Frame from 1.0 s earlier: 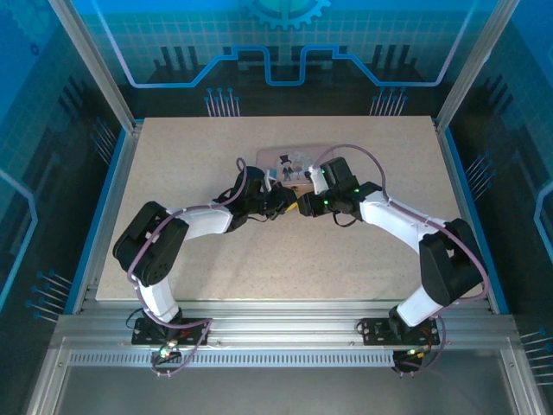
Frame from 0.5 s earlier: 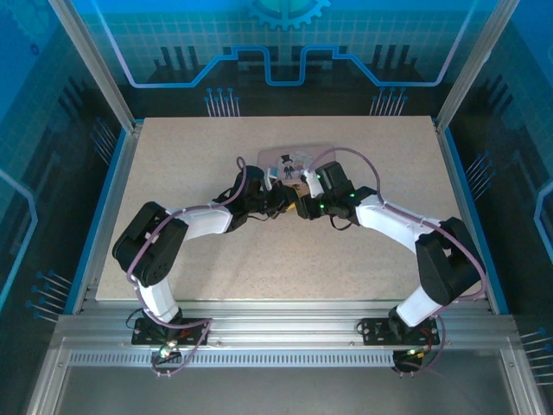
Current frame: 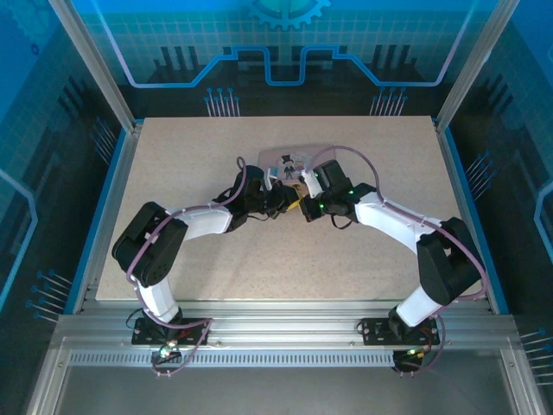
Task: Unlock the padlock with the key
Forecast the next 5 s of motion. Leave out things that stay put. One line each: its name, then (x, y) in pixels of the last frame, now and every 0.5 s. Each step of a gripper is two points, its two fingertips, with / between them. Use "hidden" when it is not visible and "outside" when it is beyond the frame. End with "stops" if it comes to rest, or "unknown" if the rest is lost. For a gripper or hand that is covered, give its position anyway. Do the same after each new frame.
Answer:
pink illustrated box: (298, 171) (295, 179) (296, 178) (296, 178) (297, 177) (298, 177) (298, 176) (297, 176) (295, 177) (292, 178) (289, 179)
robot's left gripper: (300, 199)/(301, 198) (292, 215)/(296, 210) (285, 215)/(290, 209) (289, 210)/(293, 207) (293, 207)/(293, 207) (293, 207)/(294, 207) (293, 207)/(294, 207) (292, 206)/(293, 206) (282, 214)/(286, 210) (272, 214)/(275, 208) (265, 222)/(271, 212)
robot's right gripper: (303, 207)/(304, 206) (297, 221)/(298, 221) (294, 221)/(295, 221) (294, 220)/(294, 220) (295, 220)/(303, 217) (295, 219)/(305, 215) (294, 215)/(302, 212) (297, 213)/(298, 213) (295, 218)/(296, 218) (298, 218)/(298, 218) (290, 210)/(290, 209)

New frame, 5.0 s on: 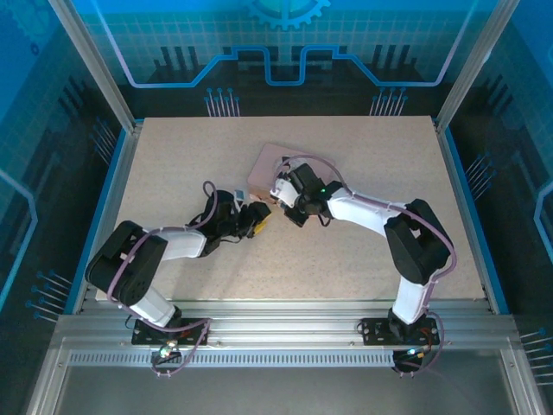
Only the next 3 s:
small blue padlock: hidden hidden (264, 222) (255, 240) (257, 245) stops
robot's left gripper: (265, 222)/(271, 212) (256, 225)/(264, 215) (234, 228)/(245, 215) (221, 233)/(233, 219) (214, 231)/(232, 213) (201, 195)/(228, 187) (175, 204)/(204, 200)
robot's right gripper: (290, 210)/(290, 209) (279, 213)/(279, 213) (270, 222)/(270, 221) (262, 244)/(262, 244) (271, 238)/(278, 229) (314, 181)/(343, 172) (361, 195)/(392, 192)

